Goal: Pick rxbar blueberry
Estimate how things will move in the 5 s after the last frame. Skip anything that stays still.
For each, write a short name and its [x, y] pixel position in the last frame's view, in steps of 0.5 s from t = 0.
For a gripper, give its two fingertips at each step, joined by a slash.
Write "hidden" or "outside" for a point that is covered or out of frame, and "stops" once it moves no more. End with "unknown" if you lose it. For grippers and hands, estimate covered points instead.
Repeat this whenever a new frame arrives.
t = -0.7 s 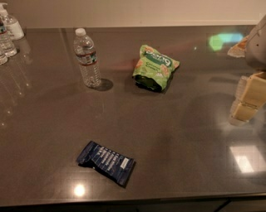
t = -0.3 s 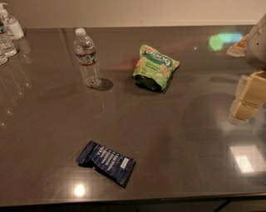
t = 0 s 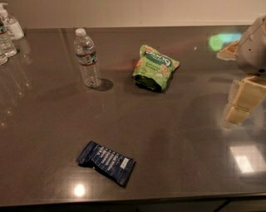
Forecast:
dark blue snack bar: [106, 163] [106, 163] [106, 163] [106, 163] [106, 163] [106, 163] [106, 163] [105, 163] [103, 163] [102, 159] [103, 145]
robot gripper: [217, 56]/[226, 126] [190, 67]/[203, 134] [164, 81]/[182, 147] [141, 95]/[163, 163] [123, 108]/[148, 177] [109, 118]/[135, 187] [105, 122]/[129, 191] [103, 128]/[124, 190] [102, 141]/[115, 180] [102, 145]/[110, 169] [104, 132]/[111, 154]

